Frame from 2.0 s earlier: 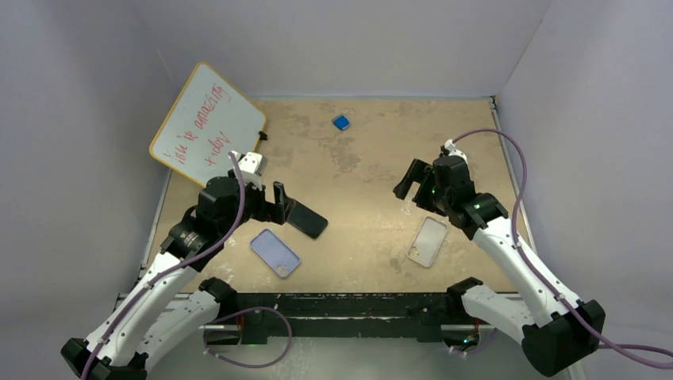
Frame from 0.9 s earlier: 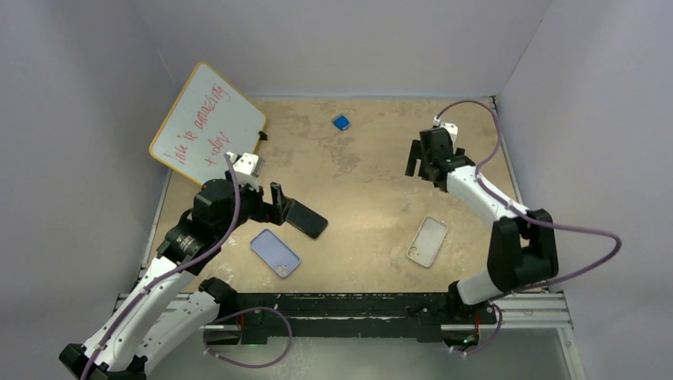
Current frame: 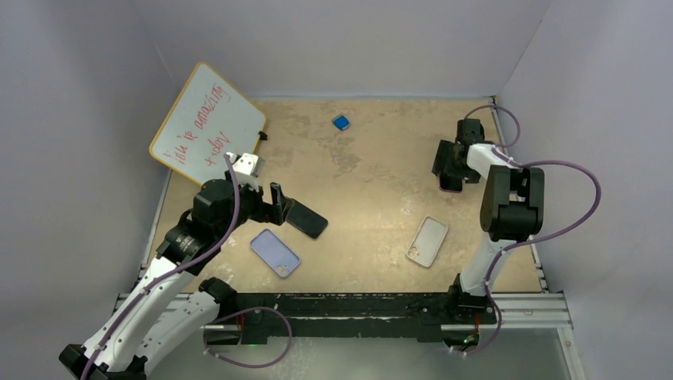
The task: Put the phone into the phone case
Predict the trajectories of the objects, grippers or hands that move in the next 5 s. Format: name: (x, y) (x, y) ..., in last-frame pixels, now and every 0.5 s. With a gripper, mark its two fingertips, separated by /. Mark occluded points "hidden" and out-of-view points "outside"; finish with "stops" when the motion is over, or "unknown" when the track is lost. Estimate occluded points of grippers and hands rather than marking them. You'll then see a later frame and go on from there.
pink-edged black phone: (450, 174) (450, 174) (448, 173) (440, 174) (410, 187) (392, 202) (378, 220) (365, 236) (350, 244) (332, 243) (312, 244)
lavender phone case: (276, 253) (276, 253) (276, 253) (276, 253) (276, 253) (276, 253) (284, 251) (297, 248) (303, 249) stops
robot's left gripper: (263, 190)/(292, 200) (261, 189)/(291, 199) (261, 189)/(291, 199) (248, 212)/(276, 204) (244, 247)/(264, 234) (252, 259)/(267, 249) (268, 251)/(272, 248) (285, 246)/(288, 245) (272, 242)/(291, 233) (260, 224)/(288, 217) (256, 216)/(284, 210)
robot's right gripper: (438, 174)/(466, 181) (434, 175)/(461, 180) (437, 173)/(461, 179) (432, 174)/(453, 179) (399, 190)/(420, 192) (383, 206)/(404, 206) (367, 223)/(389, 221) (356, 242)/(377, 238) (340, 250)/(361, 247) (321, 247)/(343, 243) (304, 250)/(326, 246)

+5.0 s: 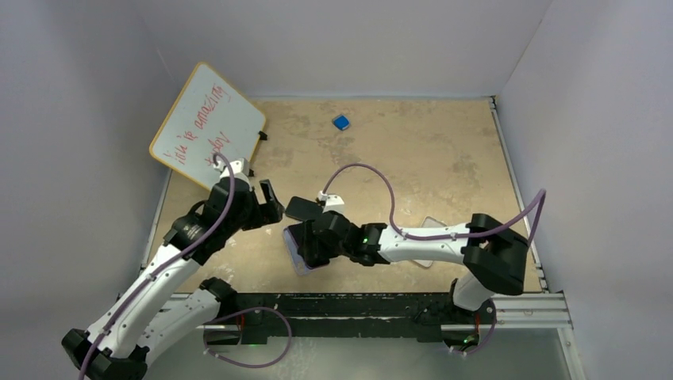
pink-edged black phone: (310, 245) (297, 249) (299, 248) (301, 248) (301, 251) (301, 251) (305, 250) stops
robot's left gripper: (254, 214)/(282, 208) (234, 208)/(263, 200) (252, 224)/(276, 217) (266, 237)/(283, 233) (274, 242)/(287, 238) (282, 243)/(291, 240) (290, 238)/(295, 237) (290, 238)/(297, 237) (290, 245)/(299, 243) (294, 253)/(297, 252) (297, 253)/(300, 252)
robot's right gripper: (300, 250)/(322, 247) (286, 253)/(307, 250) (289, 251)/(311, 249) (291, 251)/(314, 249) (297, 252)/(315, 251) (307, 246)/(320, 245) (310, 243)/(318, 242) (309, 241)/(317, 240) (313, 246)/(324, 244) (305, 253)/(317, 253) (310, 254)/(320, 255)

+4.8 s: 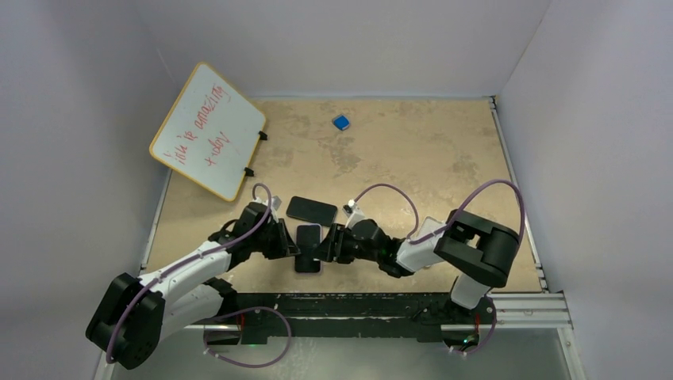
pink-edged black phone: (308, 249) (307, 248) (306, 248) (309, 249) (312, 242) (320, 235) (322, 241) (324, 243) (328, 229) (328, 210) (327, 204)
lavender phone case: (309, 249) (309, 248) (308, 248) (311, 249) (313, 241) (320, 235) (322, 240) (324, 242) (328, 228) (328, 210) (327, 204)
robot's left gripper: (297, 252)/(300, 251) (297, 253)/(302, 252) (297, 254)/(302, 252) (298, 255)/(305, 253) (294, 250)/(310, 247) (296, 226)/(311, 232) (311, 229)/(313, 233) (312, 231)/(314, 232) (309, 232)/(316, 235) (315, 234)/(319, 235) (316, 226)/(317, 226)
robot's right gripper: (309, 254)/(320, 255) (309, 253)/(319, 254) (309, 252)/(317, 254) (309, 254)/(315, 256) (311, 253)/(313, 254) (326, 236)/(327, 236) (327, 249)/(327, 248) (330, 250)/(330, 249) (330, 238)/(331, 238) (331, 215)/(331, 215) (329, 210)/(329, 211)

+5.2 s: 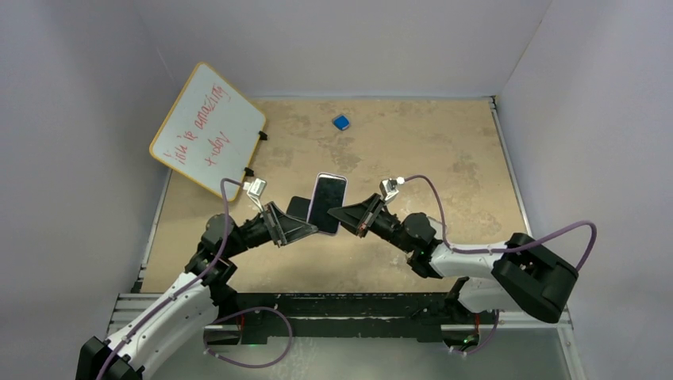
pink-edged black phone: (327, 204) (324, 207) (322, 208) (324, 212) (325, 216) (318, 231) (318, 232) (310, 217) (308, 216) (308, 217) (314, 226)
lavender phone case: (327, 204) (324, 207) (322, 208) (324, 212) (325, 216) (318, 231) (318, 232) (310, 217) (308, 216) (308, 217) (314, 226)
robot's left gripper: (315, 227)/(317, 226) (312, 226)/(315, 225) (309, 216)/(312, 215) (310, 222)/(311, 222) (309, 228)/(312, 227) (310, 229)/(314, 229) (311, 227)/(313, 227) (301, 215)/(302, 214) (300, 214)/(301, 213) (299, 214)/(300, 213) (307, 223)/(308, 223)
robot's right gripper: (328, 211)/(328, 212) (324, 214)/(324, 215) (322, 214)/(321, 215) (323, 214)/(321, 221) (323, 220)/(323, 221) (317, 237)/(317, 236) (314, 242)/(317, 241) (323, 250)/(325, 249) (321, 246)/(323, 246) (320, 242)/(320, 242) (320, 240)/(324, 241)

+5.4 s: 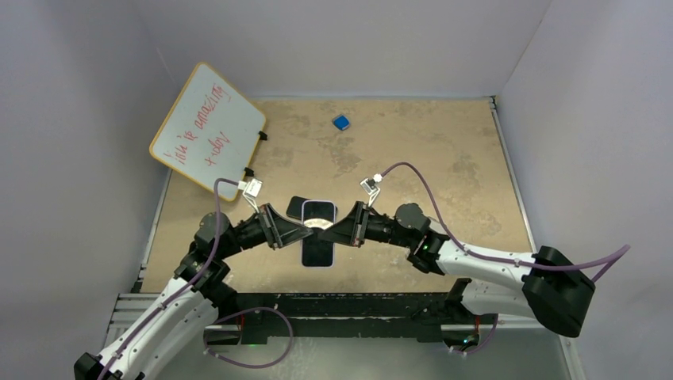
pink-edged black phone: (319, 233) (324, 229) (330, 224) (333, 223) (335, 224) (342, 224) (355, 222) (365, 223) stops
lavender phone case: (319, 233) (324, 229) (330, 224) (333, 223) (335, 224) (342, 224) (355, 222) (365, 223) stops
robot's left gripper: (312, 230)/(313, 230) (309, 236)/(313, 236) (316, 243)/(316, 243) (314, 243)/(317, 243) (312, 244)/(315, 243) (290, 215)/(312, 220) (267, 208)/(294, 214) (264, 207)/(291, 213) stops
robot's right gripper: (319, 235)/(320, 235) (330, 224)/(330, 224) (331, 221)/(331, 222) (333, 224)/(334, 224) (334, 226)/(335, 226) (345, 216)/(346, 217) (359, 219)/(363, 220) (371, 212)/(383, 217) (402, 221)/(413, 229) (410, 231)/(419, 238) (415, 234)/(415, 234)

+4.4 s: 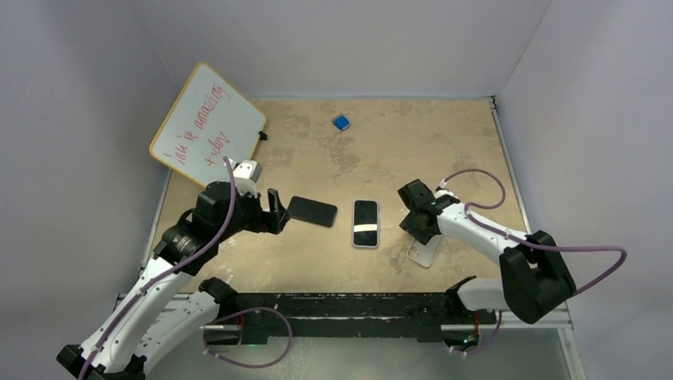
all-black phone: (311, 211) (311, 211) (311, 211) (311, 211) (311, 211) (311, 211) (311, 211) (311, 211) (321, 207) (333, 200) (337, 202)
clear whitish phone case: (428, 241) (428, 240) (409, 232) (350, 246) (325, 258) stops
robot's left gripper: (262, 208)/(290, 214) (260, 207)/(288, 212) (254, 205)/(283, 209) (238, 205)/(268, 206) (231, 205)/(261, 204) (226, 205)/(257, 204) (226, 205)/(257, 204) (226, 205)/(257, 203) (233, 206)/(263, 204) (272, 224)/(296, 224) (287, 248)/(307, 246)
robot's right gripper: (408, 229)/(419, 237) (415, 234)/(416, 234) (399, 225)/(399, 225) (342, 246)/(343, 246) (311, 260)/(314, 259) (299, 231)/(325, 217) (301, 216)/(323, 197) (304, 222)/(321, 200) (310, 215)/(325, 200) (324, 201)/(344, 195) (327, 203)/(348, 199)

